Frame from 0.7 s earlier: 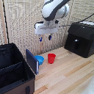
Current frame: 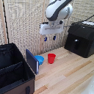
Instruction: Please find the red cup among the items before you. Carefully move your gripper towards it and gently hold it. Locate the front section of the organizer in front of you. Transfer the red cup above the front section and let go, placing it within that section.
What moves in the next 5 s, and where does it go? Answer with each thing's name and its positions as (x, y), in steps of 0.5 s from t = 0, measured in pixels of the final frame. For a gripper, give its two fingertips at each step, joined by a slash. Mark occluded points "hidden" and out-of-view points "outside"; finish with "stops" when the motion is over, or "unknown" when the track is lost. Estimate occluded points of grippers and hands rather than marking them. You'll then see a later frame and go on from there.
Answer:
red cup: (52, 58) (52, 58) (52, 58) (52, 58) (52, 59) (53, 59) (54, 53) (54, 46) (51, 40) (45, 35) (36, 34)
gripper: (54, 39)/(46, 40) (58, 42)/(50, 43) (59, 47)/(52, 49) (61, 54)/(54, 55) (61, 58)/(54, 59) (60, 59)/(57, 60) (58, 57)/(58, 58) (58, 47)/(58, 47) (56, 40)/(55, 40) (49, 36)/(49, 36) (41, 35)/(41, 35)

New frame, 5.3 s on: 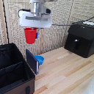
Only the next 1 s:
red cup: (31, 36) (19, 45) (13, 56)
gripper: (36, 37)/(36, 37) (26, 45)/(26, 45) (20, 56)/(19, 56)

